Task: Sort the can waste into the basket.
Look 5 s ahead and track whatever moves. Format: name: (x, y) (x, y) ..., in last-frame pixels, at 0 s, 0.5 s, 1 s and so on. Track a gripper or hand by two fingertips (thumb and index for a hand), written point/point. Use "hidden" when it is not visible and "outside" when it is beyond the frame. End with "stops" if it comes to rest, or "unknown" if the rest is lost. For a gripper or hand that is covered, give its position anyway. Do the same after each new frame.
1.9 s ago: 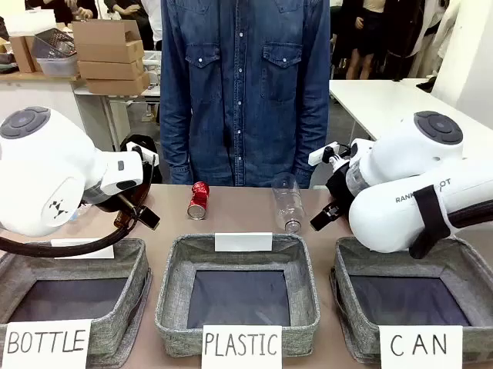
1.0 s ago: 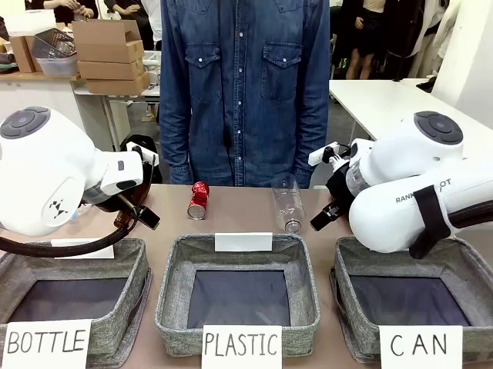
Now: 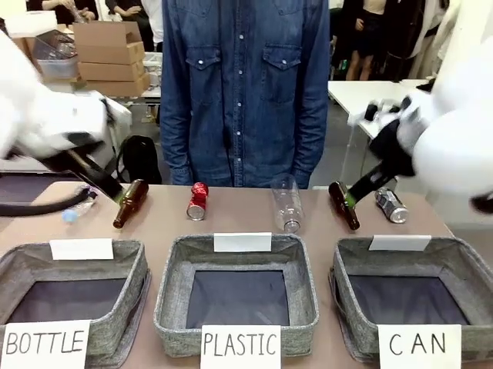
brown glass bottle: (132, 201) (132, 201) (132, 201) (132, 201) (132, 201) (132, 201) (160, 147) (194, 79) (228, 12) (201, 72) (81, 289)
hand on the left: outside outside outside outside outside (195, 158)/(193, 171) (199, 117)/(200, 123) (204, 67)/(209, 63) (210, 17)/(217, 2) (194, 63)/(210, 81) (94, 268)/(92, 285)
robot's left gripper: (123, 203)/(95, 182) (112, 190)/(83, 167) (101, 185)/(94, 174) (61, 132)/(79, 156) (69, 125)/(79, 150) (65, 126)/(78, 153) (91, 136)/(96, 158) (82, 141)/(90, 162) (5, 131)/(26, 156) (47, 136)/(57, 161) outside
robot's right gripper: (373, 185)/(346, 201) (414, 150)/(385, 168) (404, 175)/(392, 172) (454, 172)/(459, 132) stops

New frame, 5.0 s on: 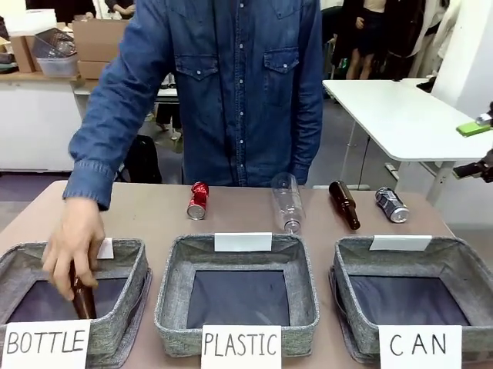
crushed red can: (199, 201) (199, 201) (199, 201) (199, 201) (199, 201) (199, 201) (199, 201) (198, 200) (192, 197) (175, 191) (109, 170)
brown glass bottle: (81, 289) (78, 294) (62, 298) stops
large clear plastic bottle: (288, 203) (288, 203) (288, 203) (288, 203) (288, 203) (288, 203) (287, 201) (282, 182) (258, 97) (238, 45) (228, 128)
hand on the left: (94, 268)/(92, 285) (100, 267)/(95, 290) (179, 138)/(175, 153) outside outside outside outside outside outside outside outside
hand on the right: outside outside outside outside outside outside outside (268, 164)/(292, 180) (264, 93)/(259, 109) (258, 47)/(232, 70) (240, 107)/(226, 159)
robot's left gripper: outside outside outside (13, 111)/(4, 139) (164, 135)/(140, 150) (216, 165)/(189, 172) (219, 188)/(191, 193) (206, 200)/(194, 202) (202, 205)/(198, 206) (194, 197)/(188, 198) (123, 180)/(123, 180)

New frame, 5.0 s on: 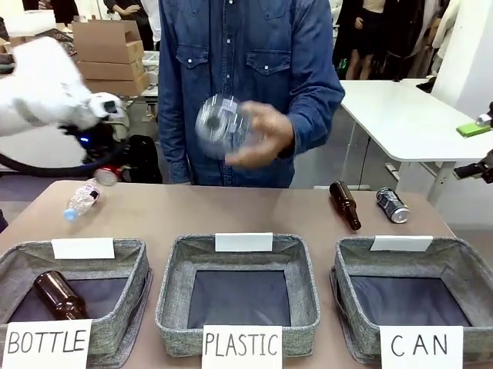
crushed red can: (109, 170) (44, 167) (11, 203) (8, 221) (23, 214) (197, 193) (373, 171) (431, 200) (457, 228) (454, 225) (445, 280)
brown glass bottle: (344, 204) (344, 204) (344, 204) (344, 204) (344, 204) hidden (344, 204) (344, 204) (344, 204) (340, 204) (246, 88)
large clear plastic bottle: (228, 128) (226, 247) (227, 296) (230, 294) stops
hand on the right: (240, 107)/(226, 159) (213, 225)/(224, 255) (204, 284)/(226, 303) (231, 188)/(234, 208) (270, 185)/(273, 196) outside outside outside (327, 198)/(353, 201) (325, 200)/(350, 201) (253, 85)/(235, 112)
robot's left gripper: (123, 180)/(123, 180) (49, 182)/(49, 182) (16, 244)/(16, 244) (11, 263)/(11, 263) (14, 264)/(14, 264) (196, 234)/(196, 234) (378, 205)/(378, 205) (444, 244)/(444, 244) (445, 250)/(445, 250) (448, 261)/(436, 227) (451, 259)/(434, 215)
robot's right gripper: (455, 174)/(459, 133) (455, 173)/(459, 133) (455, 173)/(459, 133) (455, 173)/(459, 133) (455, 173)/(459, 133) outside outside outside stops

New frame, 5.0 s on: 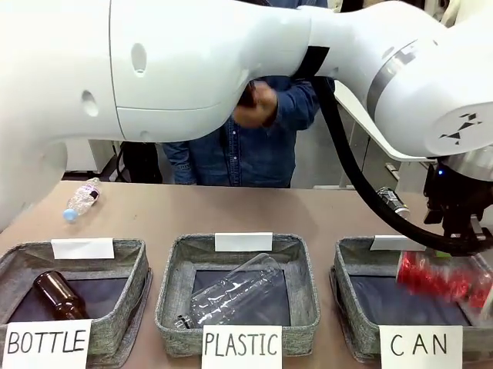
crushed red can: (445, 280) (436, 285) (427, 291) (423, 293) stops
brown glass bottle: (246, 88) (245, 72) (243, 57) (212, 102) (161, 187) (111, 272) (99, 289) (96, 288) stops
hand on the left: outside outside (233, 48)/(248, 65) (207, 97)/(213, 115) (165, 180)/(155, 198) (123, 263)/(97, 280) (134, 252)/(113, 267) (159, 217)/(146, 230) (178, 189)/(173, 200) (180, 187)/(175, 198) (171, 184)/(161, 190)
hand on the right: (253, 85)/(235, 112) (252, 72)/(234, 99) (251, 60)/(234, 87) outside outside outside outside outside (269, 187)/(273, 198) (271, 189)/(276, 200) (278, 191)/(282, 202)
robot's left gripper: (451, 259)/(434, 215) (443, 248)/(425, 202) (441, 240)/(423, 193) (432, 229)/(418, 182) (359, 194)/(348, 149) (347, 212)/(337, 167) (323, 201)/(315, 158) (174, 183)/(163, 161) (123, 175)/(111, 196) (58, 129)/(64, 177) (64, 134)/(69, 182)
robot's right gripper: outside outside outside outside outside outside outside outside outside/(491, 140) (488, 164)/outside (487, 160)/outside

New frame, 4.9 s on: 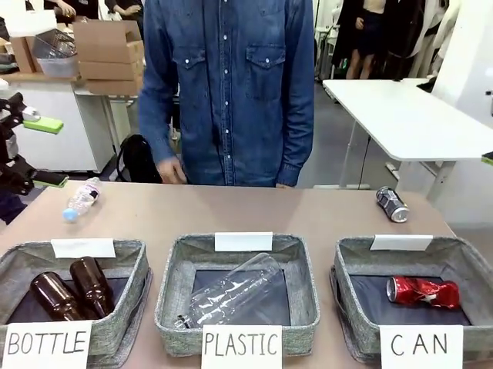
large clear plastic bottle: (231, 294) (231, 294) (231, 294) (231, 294) (231, 294) (236, 293) (243, 294) stops
small plastic bottle with blue cap: (82, 199) (84, 200) (123, 187) (172, 171) (220, 154) (193, 281) (202, 292) stops
hand on the left: (185, 181)/(179, 188) (114, 197)/(91, 198) (134, 179)/(113, 193) (176, 154)/(162, 185) (218, 128)/(211, 177) (216, 263)/(200, 284) (224, 262)/(203, 284) (202, 182)/(194, 189) (181, 182)/(175, 192) (176, 186)/(171, 197) (181, 187)/(175, 198)
hand on the right: (277, 191)/(281, 201) (282, 193)/(286, 203) outside outside outside (290, 193)/(294, 204) (290, 192)/(293, 203) outside (266, 188)/(270, 199) (266, 187)/(271, 197) (271, 189)/(275, 199)
robot's right gripper: (489, 159)/outside (487, 162)/outside (484, 164)/outside (448, 171)/(419, 146) (446, 177)/(417, 152) (416, 177)/(386, 162) (404, 188)/(374, 181) (405, 203)/(375, 198) (399, 206)/(370, 200) (391, 208)/(384, 207) (396, 210)/(382, 207)

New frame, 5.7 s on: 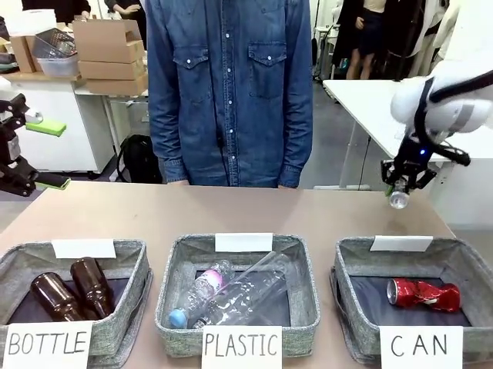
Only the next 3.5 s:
crushed red can: (424, 294) (424, 296) (424, 296) (424, 296) (420, 290) (416, 286) stops
black and silver can: (399, 191) (445, 175) (468, 215) (476, 234) (438, 277) (408, 311) stops
robot's right gripper: (401, 197)/(387, 194) (437, 182)/(424, 179) (456, 222)/(454, 224) (466, 237)/(469, 247) (463, 231)/(466, 243) (462, 230)/(465, 241) (433, 185)/(453, 151) (422, 172)/(443, 128)

